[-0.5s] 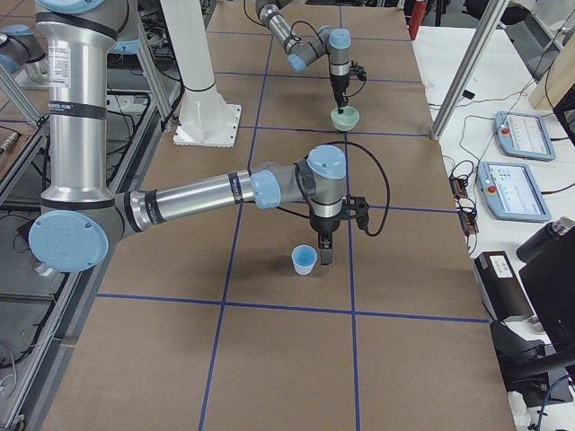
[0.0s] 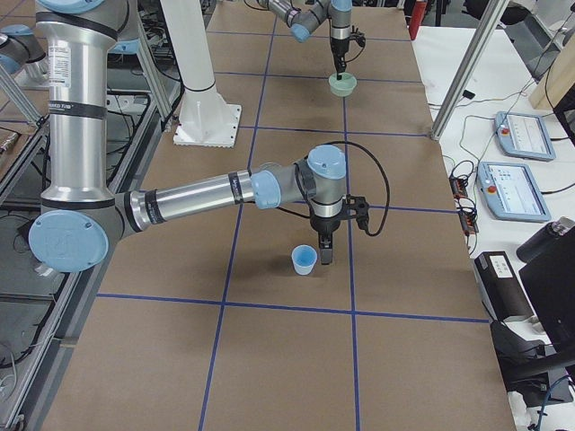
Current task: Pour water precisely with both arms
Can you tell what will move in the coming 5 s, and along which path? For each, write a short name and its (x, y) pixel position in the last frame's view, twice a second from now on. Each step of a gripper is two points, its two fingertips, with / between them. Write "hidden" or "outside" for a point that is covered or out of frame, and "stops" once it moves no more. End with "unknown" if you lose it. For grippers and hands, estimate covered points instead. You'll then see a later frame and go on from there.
pale green bowl: (342, 84) (328, 74) (315, 63) (304, 56) (301, 59) stops
robot's left gripper: (335, 83)/(335, 83) (317, 55)/(317, 55) (305, 50)/(305, 50) (298, 55)/(298, 55) (296, 57)/(296, 58) (301, 46)/(300, 54) (322, 16)/(320, 26) outside/(325, 6) outside/(321, 0) stops
robot's right gripper: (323, 237)/(325, 263) (323, 238)/(325, 264) (322, 239)/(324, 265) (321, 242)/(323, 267) (322, 242)/(323, 268) (322, 241)/(324, 267) (322, 239)/(324, 265) (318, 240)/(319, 267) (315, 249)/(313, 279) (314, 255)/(313, 285) (316, 254)/(315, 284)

